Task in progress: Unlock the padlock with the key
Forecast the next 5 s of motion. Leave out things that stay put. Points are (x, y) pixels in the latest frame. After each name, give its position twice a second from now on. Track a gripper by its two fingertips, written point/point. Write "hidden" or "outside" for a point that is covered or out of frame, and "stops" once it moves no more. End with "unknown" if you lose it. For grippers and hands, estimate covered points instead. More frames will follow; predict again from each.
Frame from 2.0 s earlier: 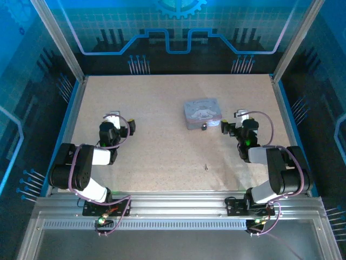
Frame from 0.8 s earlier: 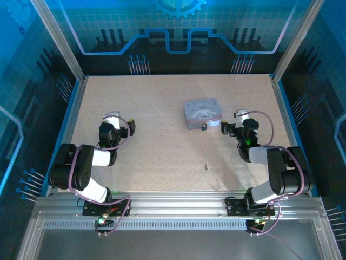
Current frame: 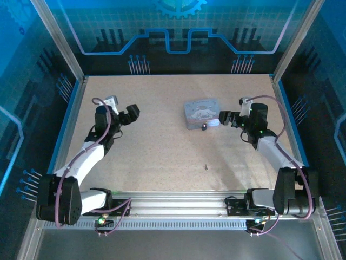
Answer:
light blue tin box: (203, 114) (203, 114) (203, 114) (203, 114) (201, 115) (192, 120) (185, 124) (183, 125) (180, 126) stops
small padlock: (204, 127) (204, 127) (204, 127) (203, 127) (201, 129) (190, 134) (182, 138) (179, 138) (175, 139) stops
robot's left gripper: (120, 112)/(135, 107) (155, 120)/(168, 114) (178, 117)/(190, 111) (185, 117)/(195, 111) (184, 118)/(195, 112) (175, 121)/(187, 115) (164, 123)/(176, 117) (157, 117)/(171, 111) (148, 127)/(162, 122) (153, 151)/(166, 145) (157, 153)/(170, 147)
robot's right gripper: (222, 113)/(238, 114) (214, 112)/(227, 116) (210, 108)/(222, 112) (206, 106)/(217, 110) (205, 108)/(216, 111) (197, 117)/(209, 120) (185, 130)/(198, 130) (188, 130)/(202, 130) (198, 151)/(213, 151) (204, 169)/(217, 169) (204, 169)/(213, 169)

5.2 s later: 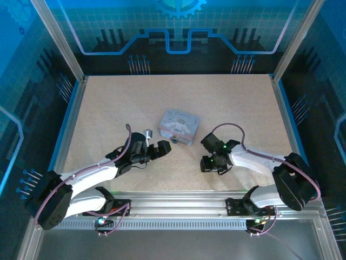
small metal key: hidden hidden hidden hidden hidden (191, 146) (185, 143) stops
robot's left gripper: (157, 153)/(170, 147) (157, 153)/(170, 147) (157, 153)/(170, 147) (157, 152)/(170, 147) (159, 149)/(171, 144) (172, 142)/(181, 138) (179, 142)/(185, 139) (181, 141)/(184, 140) (182, 141)/(182, 140) (182, 137)/(182, 137) (182, 136)/(183, 136)
robot's right gripper: (204, 169)/(212, 168) (206, 169)/(209, 169) (205, 168)/(206, 168) (206, 168)/(206, 168) (202, 160)/(203, 160) (192, 145)/(192, 145) (187, 145)/(187, 145) (185, 147)/(185, 147) (185, 147)/(185, 146) (186, 145)/(192, 142) (184, 146)/(189, 142)

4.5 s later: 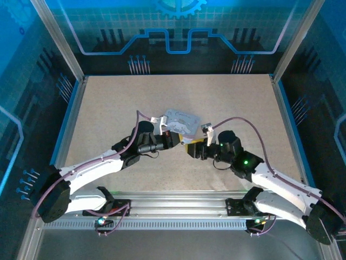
small metal key: (182, 142) (182, 142) (182, 142) (181, 142) (181, 142) (181, 139) (182, 134) (182, 129) stops
robot's left gripper: (182, 138)/(182, 137) (182, 136)/(183, 136) (183, 137)/(183, 137) (183, 137)/(183, 137) (182, 137)/(183, 137) (172, 133)/(180, 134) (156, 140)/(169, 139) (160, 142)/(173, 142) (164, 140)/(176, 141) (167, 140)/(178, 142) (169, 141)/(178, 143)
robot's right gripper: (186, 145)/(192, 143) (184, 146)/(189, 142) (182, 146)/(185, 144) (182, 144)/(184, 142) (183, 144)/(183, 144) (184, 145)/(184, 145) (186, 139)/(186, 139) (185, 129)/(185, 129) stops

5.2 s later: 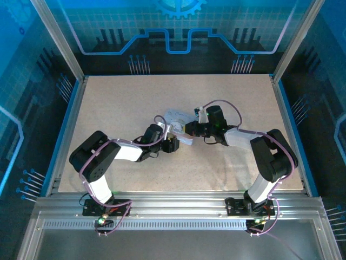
small metal key: (181, 127) (181, 127) (181, 127) (182, 129) (186, 135) (191, 141) (193, 145) (191, 145) (190, 145) stops
robot's left gripper: (170, 140)/(178, 143) (171, 140)/(178, 142) (172, 140)/(178, 142) (175, 140)/(179, 141) (177, 145)/(181, 146) (179, 145)/(183, 144) (182, 144)/(184, 143) stops
robot's right gripper: (184, 129)/(184, 129) (184, 129)/(184, 129) (184, 129)/(184, 129) (184, 129)/(184, 129) (187, 125)/(187, 125) (195, 139)/(195, 139) (193, 149)/(193, 148) (192, 151)/(192, 151) (191, 148)/(191, 148) stops

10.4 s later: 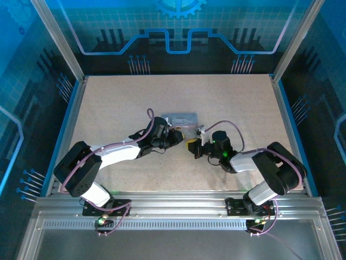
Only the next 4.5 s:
small padlock: (182, 136) (182, 136) (182, 136) (182, 136) (182, 138) (183, 140) (183, 142) (182, 143) stops
small metal key: (186, 141) (185, 140) (185, 140) (185, 139) (185, 140) (186, 142) (185, 144) (184, 145) (182, 147) (182, 148)
robot's left gripper: (181, 139)/(183, 138) (180, 139)/(183, 138) (180, 138)/(183, 137) (181, 139)/(183, 138) (182, 139)/(184, 138) (182, 143)/(185, 142) (176, 147)/(183, 144) (169, 149)/(176, 144) (173, 149)/(177, 144) (176, 148)/(179, 143)
robot's right gripper: (186, 143)/(186, 143) (186, 142)/(186, 141) (186, 141)/(186, 141) (185, 140)/(185, 139) (187, 140)/(187, 140) (186, 145)/(187, 145) (187, 144)/(187, 143) (185, 147)/(185, 147) (182, 149)/(182, 149) (182, 149)/(182, 149)

